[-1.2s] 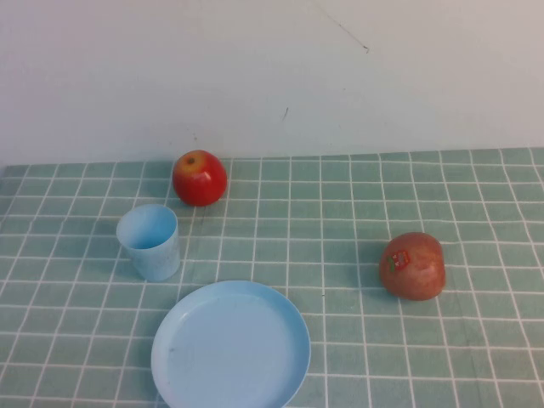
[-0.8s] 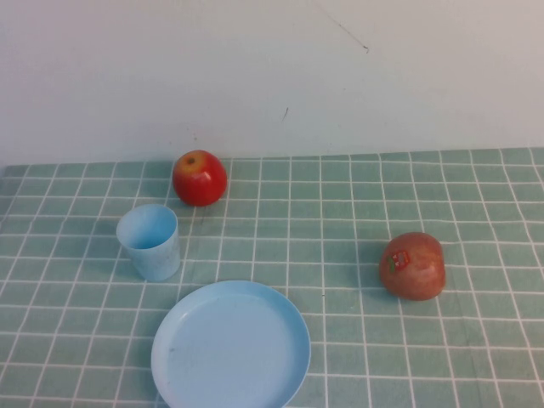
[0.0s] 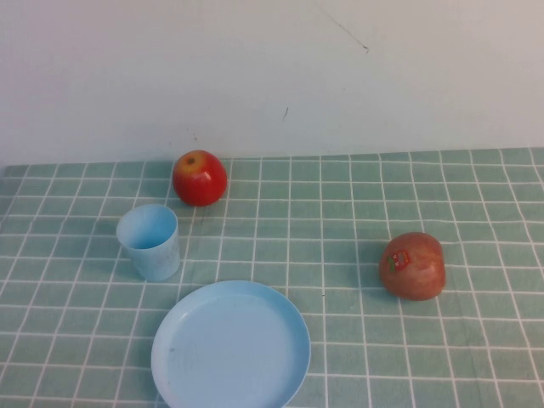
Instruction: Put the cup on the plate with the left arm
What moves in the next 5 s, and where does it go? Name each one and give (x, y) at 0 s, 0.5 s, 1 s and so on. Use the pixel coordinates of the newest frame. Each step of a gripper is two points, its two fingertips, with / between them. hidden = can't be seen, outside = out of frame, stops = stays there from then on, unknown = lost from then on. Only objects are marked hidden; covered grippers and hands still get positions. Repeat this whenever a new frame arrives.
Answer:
light blue cup: (150, 242) (150, 242) (150, 242) (150, 242) (150, 242) (150, 242) (150, 242) (150, 242) (177, 241) (202, 249) (220, 294)
robot's left gripper: outside outside outside outside outside (41, 241)/(45, 240) (83, 201)/(113, 195) (116, 236)/(137, 235) (141, 203)/(143, 204) (188, 255)/(189, 255) (206, 289)/(208, 289)

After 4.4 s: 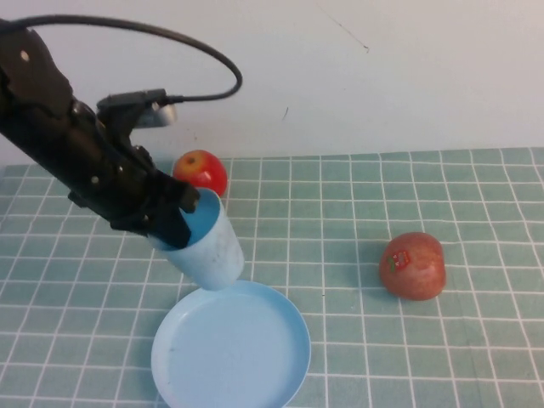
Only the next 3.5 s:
light blue cup: (199, 240) (216, 285) (229, 315) stops
robot's left gripper: (179, 234)/(181, 234) (206, 282)/(208, 283) (206, 294)/(219, 297) (186, 215)/(209, 222) (182, 173)/(182, 173) (98, 139)/(98, 139) outside outside

